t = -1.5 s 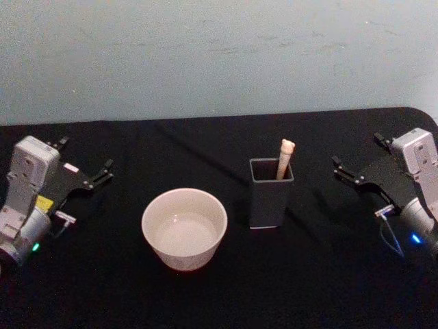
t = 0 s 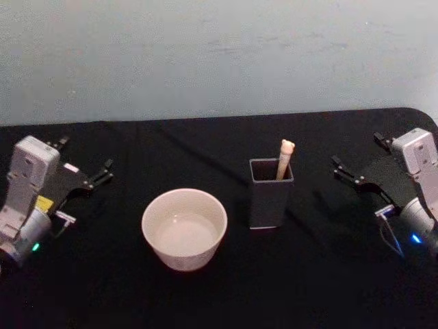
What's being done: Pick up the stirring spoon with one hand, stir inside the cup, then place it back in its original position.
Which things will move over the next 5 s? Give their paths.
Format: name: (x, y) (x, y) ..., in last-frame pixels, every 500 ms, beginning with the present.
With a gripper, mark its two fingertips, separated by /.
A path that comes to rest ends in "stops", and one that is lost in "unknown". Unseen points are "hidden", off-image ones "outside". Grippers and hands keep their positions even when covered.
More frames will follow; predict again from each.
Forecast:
robot's right gripper: (338, 159)/(378, 137) (345, 158)/(383, 136) (332, 181)/(365, 156) (301, 181)/(333, 155) (285, 162)/(316, 139) (277, 158)/(307, 137) (274, 159)/(304, 138) (274, 159)/(303, 139) (276, 157)/(301, 140) (283, 152)/(295, 144) (287, 151)/(293, 146)

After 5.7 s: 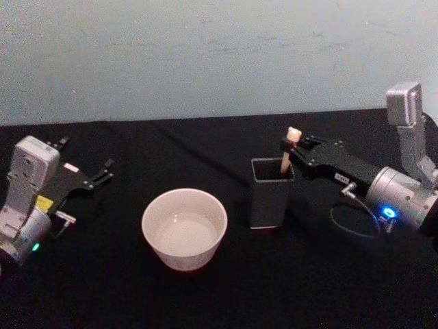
spoon with bear-topped handle: (282, 169) (287, 129) (258, 126) (230, 146) (209, 192) (192, 209) (176, 202) (186, 194) (198, 192) (184, 201) (170, 209)
robot's right gripper: (287, 141)/(293, 137) (297, 95)/(304, 92) (279, 69)/(285, 67) (233, 114)/(239, 110) (210, 168)/(215, 160) (184, 200)/(188, 191) (160, 186)/(165, 178) (178, 158)/(184, 152) (206, 174)/(212, 168) (191, 196)/(196, 189) (169, 184)/(175, 177)

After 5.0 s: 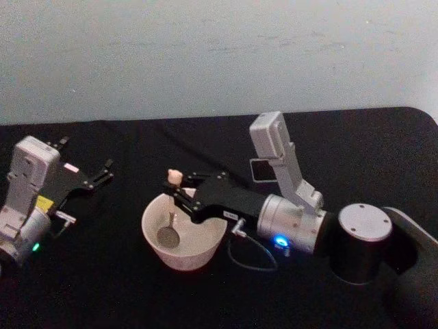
spoon with bear-topped handle: (170, 209) (190, 184) (209, 197) (190, 208) (180, 207) (186, 186) (204, 197) (186, 207) (181, 209) (196, 201) (205, 192)
robot's right gripper: (169, 184)/(175, 177) (186, 157)/(192, 151) (207, 171)/(213, 165) (188, 194)/(193, 187) (168, 181)/(175, 175) (183, 160)/(189, 154) (202, 172)/(208, 166) (184, 193)/(190, 186) (167, 175)/(173, 169) (189, 155)/(196, 150) (201, 177)/(207, 171)

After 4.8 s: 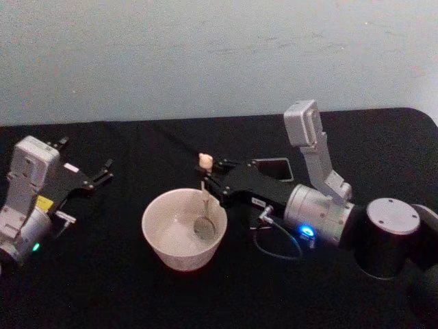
spoon with bear-topped handle: (205, 197) (206, 184) (219, 164) (249, 132) (277, 109) (279, 130) (274, 157) (273, 168) (274, 173) stops
robot's right gripper: (200, 170)/(207, 164) (200, 168)/(206, 163) (216, 124)/(223, 121) (258, 73)/(265, 72) (290, 75)/(296, 74) (288, 97)/(294, 95) (279, 126)/(286, 124) (278, 140)/(284, 137) (278, 147)/(285, 144) stops

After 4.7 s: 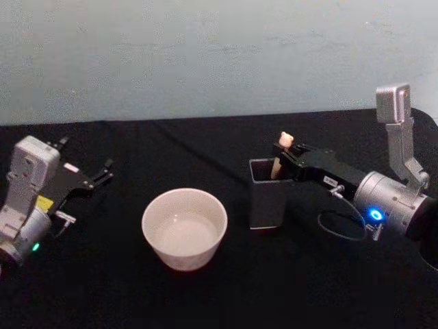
robot's right gripper: (278, 148)/(285, 145) (274, 148)/(287, 143) (267, 151)/(294, 140) (271, 134)/(302, 123) (318, 93)/(360, 87) (321, 155)/(362, 145) stops

